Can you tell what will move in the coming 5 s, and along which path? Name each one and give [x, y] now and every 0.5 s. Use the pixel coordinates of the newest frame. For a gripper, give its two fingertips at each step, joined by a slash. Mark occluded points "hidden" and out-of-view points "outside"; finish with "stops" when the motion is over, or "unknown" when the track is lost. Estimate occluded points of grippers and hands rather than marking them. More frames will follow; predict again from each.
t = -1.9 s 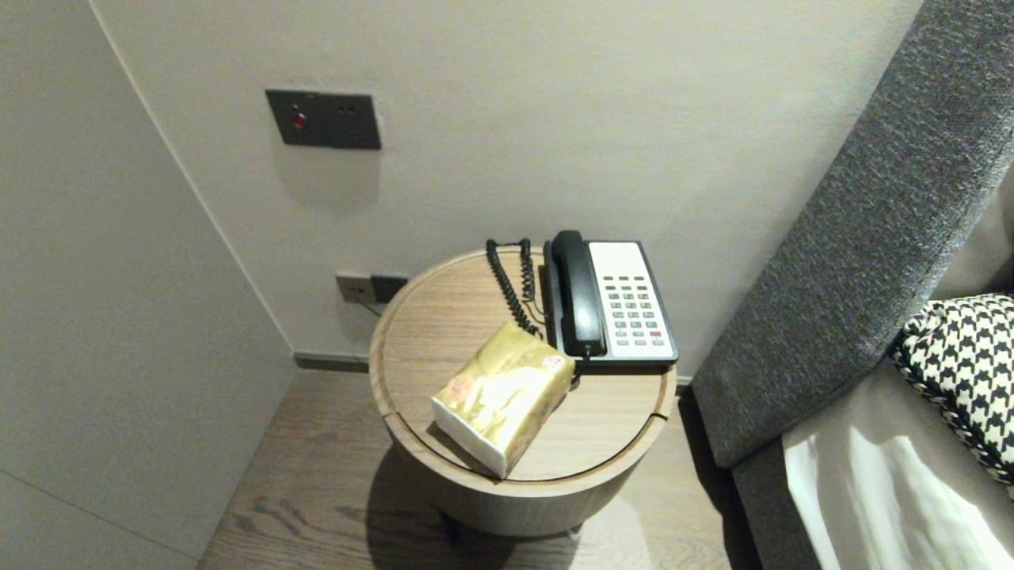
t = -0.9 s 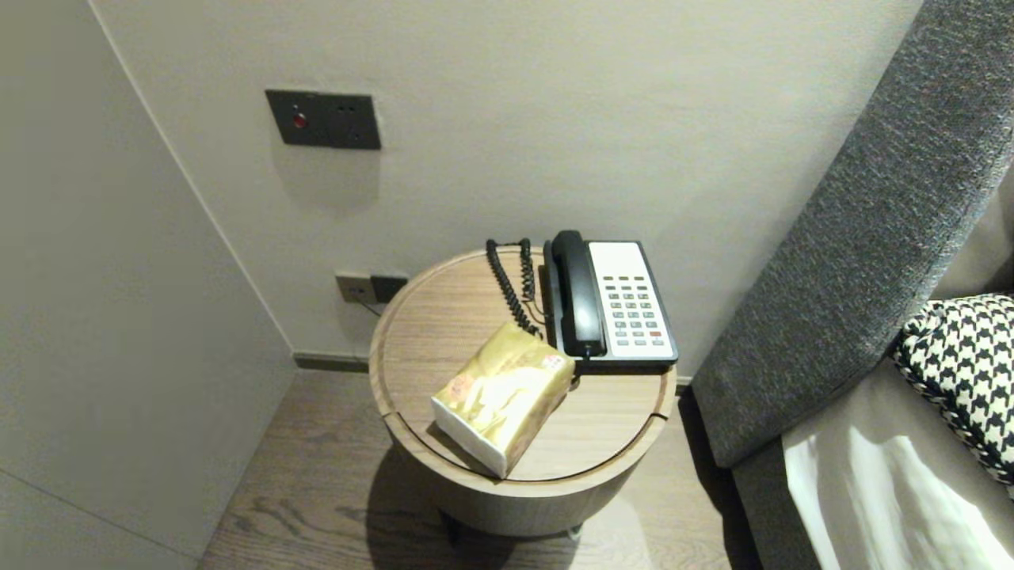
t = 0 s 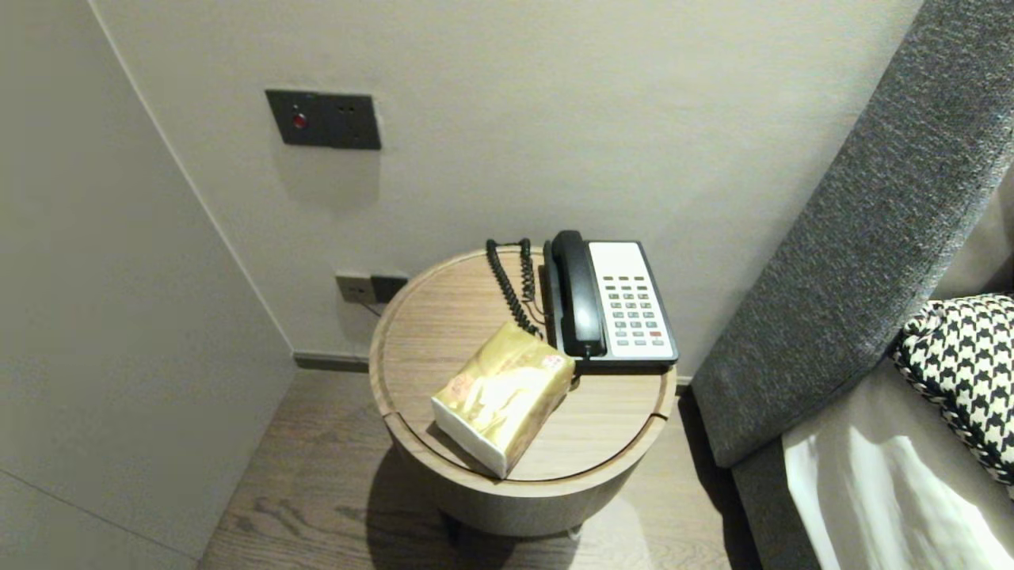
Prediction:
curved wooden drawer: [521, 431] [521, 431] [521, 431] [521, 431] [521, 431] [521, 431] [522, 434] [522, 443] [523, 450] [523, 464] [523, 501]
robot's left gripper: outside outside [51, 466]/[53, 466] [249, 433]/[251, 433] [364, 401]/[366, 401] [399, 414]/[400, 414] [405, 426]/[407, 426] [410, 442]/[411, 442] [414, 437]/[416, 437] [413, 460]/[414, 460] [410, 497]/[412, 497]

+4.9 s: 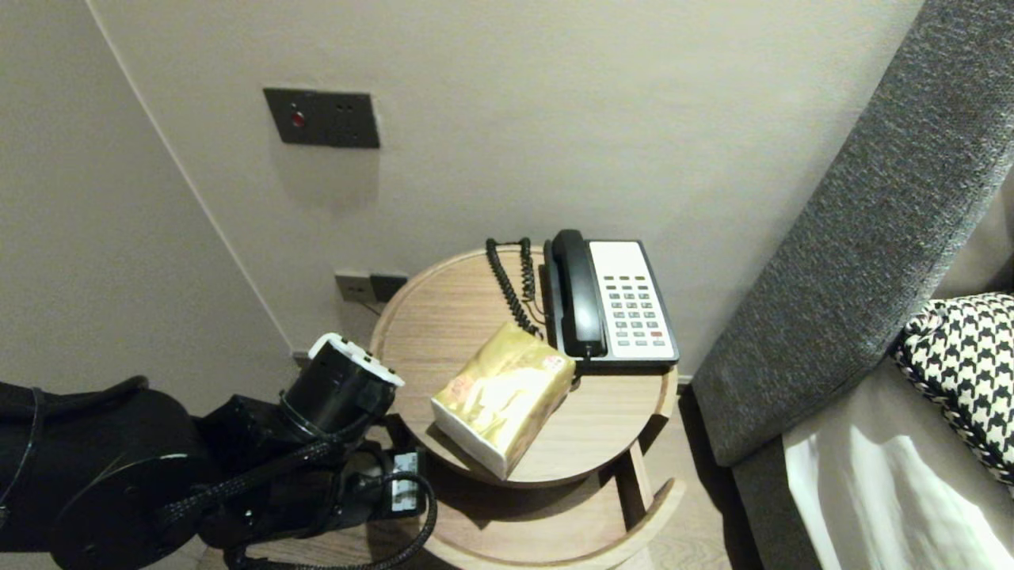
curved wooden drawer: [523, 491] [524, 528] [526, 561] [526, 568] stops
robot's left gripper: [412, 489]/[414, 489] [399, 527]/[401, 527] [398, 568]/[400, 568] outside outside [400, 552]/[402, 552] [392, 396]/[423, 401] [420, 349]/[486, 384] [460, 338]/[528, 390] [479, 347]/[549, 399] [483, 355]/[550, 406]

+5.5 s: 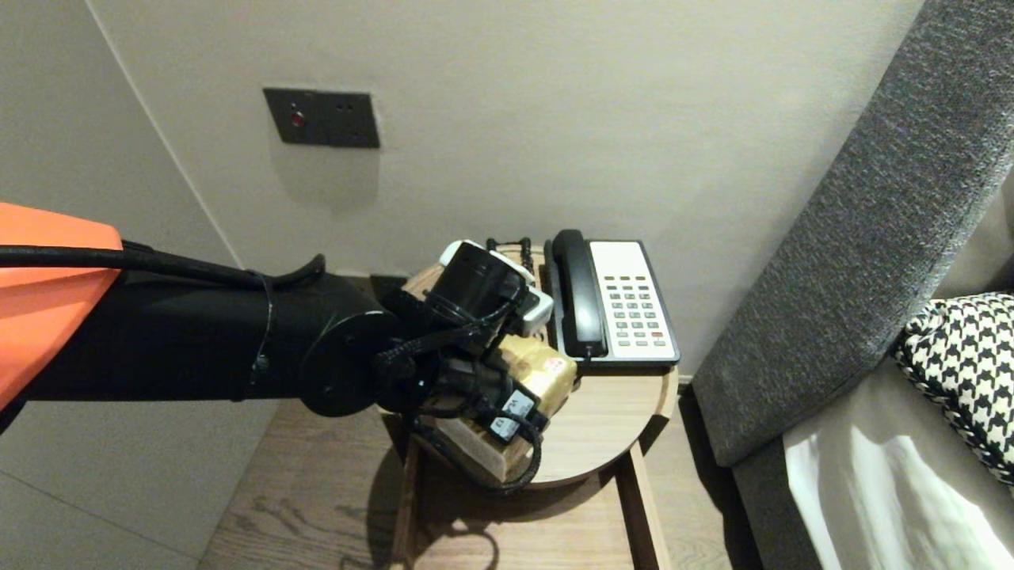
yellow tissue pack: [505, 404] [515, 409] [538, 443] [553, 521] [548, 567] [541, 568] [531, 568] hidden hidden [520, 568] [523, 567]
robot's left gripper: [482, 373]/[549, 426] [493, 385]/[539, 423] [520, 402]/[563, 443] [533, 492]/[576, 557] [514, 551]/outside [513, 560]/outside outside outside outside outside [517, 565]/outside

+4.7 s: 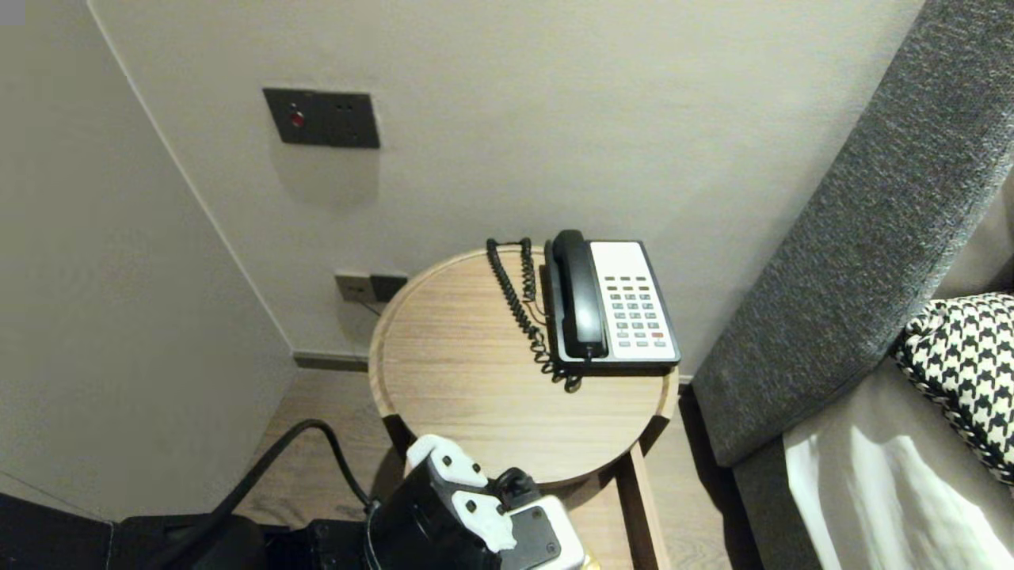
yellow tissue pack: [520, 568] [524, 566] [497, 568] [495, 568] [502, 568] [508, 568] [516, 568] [524, 568] [530, 568] stops
robot's left gripper: outside [516, 560]/outside outside outside outside outside outside outside outside [529, 547]/outside [530, 522]/outside

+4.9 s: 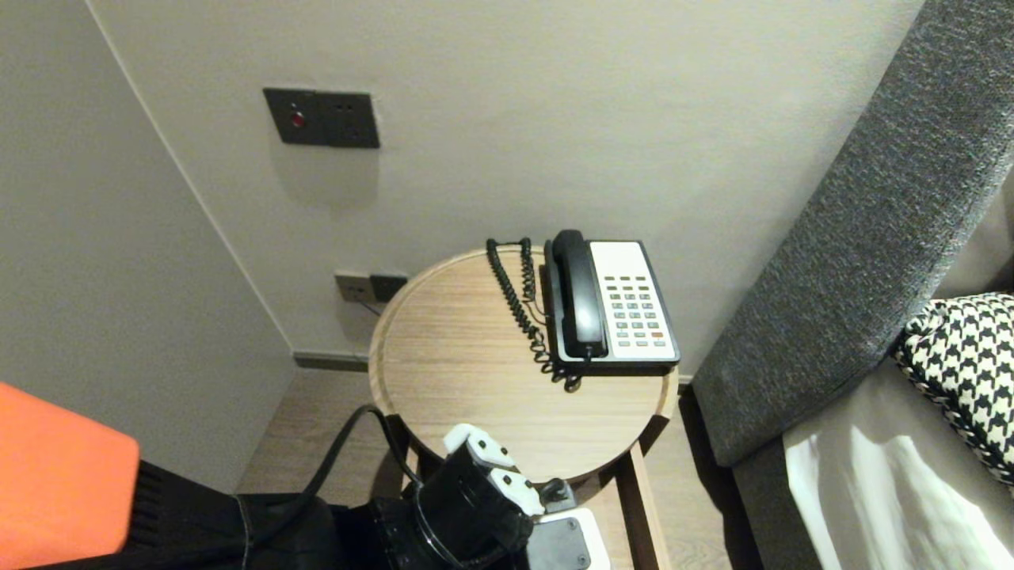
yellow tissue pack: [532, 568] [532, 568] [532, 568] [532, 568] [532, 568] [532, 568] [532, 568] [532, 568] [537, 562] [537, 543] [532, 519]
curved wooden drawer: [526, 568] [526, 568] [526, 568] [526, 568] [526, 568] [526, 568] [526, 568] [526, 568] [526, 567] [526, 550] [524, 507]
robot's left gripper: [530, 530]/outside [526, 500]/outside [456, 486]/outside [338, 534]/[341, 537] outside outside outside outside outside outside outside

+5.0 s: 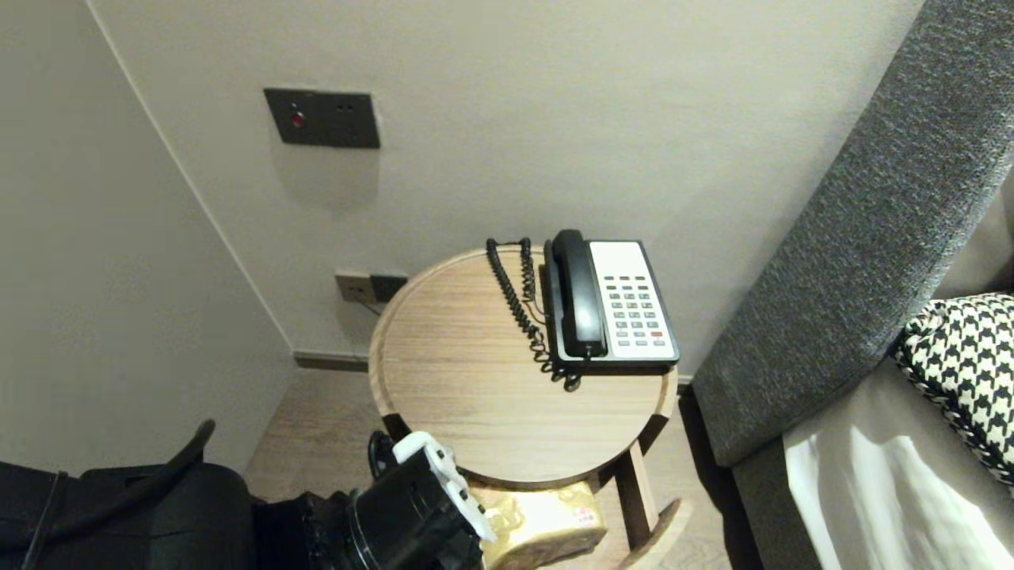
curved wooden drawer: [524, 507] [522, 456] [521, 434] stops
robot's left gripper: outside [453, 521]/[455, 521] [449, 487]/[450, 488] [449, 487]/[451, 487] outside outside [167, 475]/[169, 475] [147, 517]/[149, 517] [125, 552]/[127, 552] outside outside

